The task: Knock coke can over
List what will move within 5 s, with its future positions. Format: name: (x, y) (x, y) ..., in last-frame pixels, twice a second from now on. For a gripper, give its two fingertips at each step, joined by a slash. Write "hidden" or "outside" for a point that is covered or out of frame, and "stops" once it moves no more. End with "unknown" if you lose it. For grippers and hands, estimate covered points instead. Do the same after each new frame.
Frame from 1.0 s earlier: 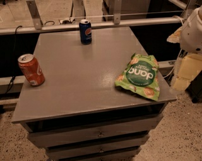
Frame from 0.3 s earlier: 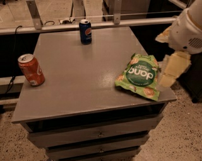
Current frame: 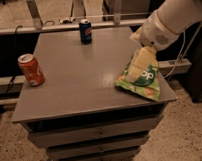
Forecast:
red coke can: (32, 70) (32, 70) (32, 70) (32, 70) (32, 70) (31, 71) (29, 73) (47, 61) (65, 48) (89, 44) (108, 48)
robot gripper: (130, 80)/(131, 38) (93, 73)/(98, 36) (60, 75)/(70, 39) (43, 78)/(55, 44) (30, 82)/(44, 48) (21, 82)/(35, 54) (18, 77)/(27, 63) (37, 64)/(45, 50) (56, 52)/(63, 37) (81, 50)/(86, 35) (102, 55)/(104, 40)

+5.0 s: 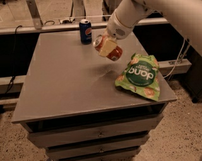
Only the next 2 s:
red coke can: (108, 48) (107, 51) (102, 51) (94, 53) (80, 60)
robot gripper: (102, 55)/(104, 40) (102, 59)/(103, 43) (97, 60)/(99, 44) (94, 61)/(96, 41) (93, 66)/(93, 30)

